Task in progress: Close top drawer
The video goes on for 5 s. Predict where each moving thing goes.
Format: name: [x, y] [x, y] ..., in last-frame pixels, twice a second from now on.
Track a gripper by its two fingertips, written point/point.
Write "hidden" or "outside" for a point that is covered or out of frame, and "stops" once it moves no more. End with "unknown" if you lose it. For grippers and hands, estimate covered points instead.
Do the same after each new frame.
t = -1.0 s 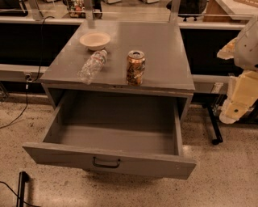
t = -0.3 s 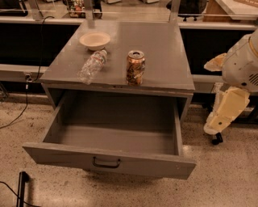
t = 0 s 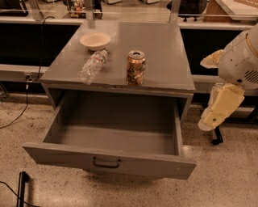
white gripper with yellow fingers: [201, 63]/[202, 127] [200, 71]/[201, 134] [189, 93]/[191, 158] [179, 110]/[183, 177] [173, 116]/[177, 185] [165, 121]/[173, 191] [152, 139]/[156, 191] [140, 160]/[140, 186] [137, 173]/[137, 178] [134, 175]/[134, 179] [133, 175]/[133, 179]

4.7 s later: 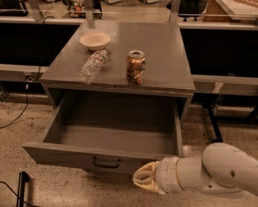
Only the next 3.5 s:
gray drawer with black handle: [114, 135] [114, 135] [114, 131] [115, 124] [117, 116] [119, 107] [119, 103] [119, 103]
white gripper with yellow fingers: [133, 177]/[133, 181] [132, 174]/[132, 178] [132, 167]/[132, 170] [133, 156]/[133, 160] [134, 144]/[134, 147] [136, 132]/[136, 134] [139, 126]/[139, 129] [140, 124]/[140, 127]

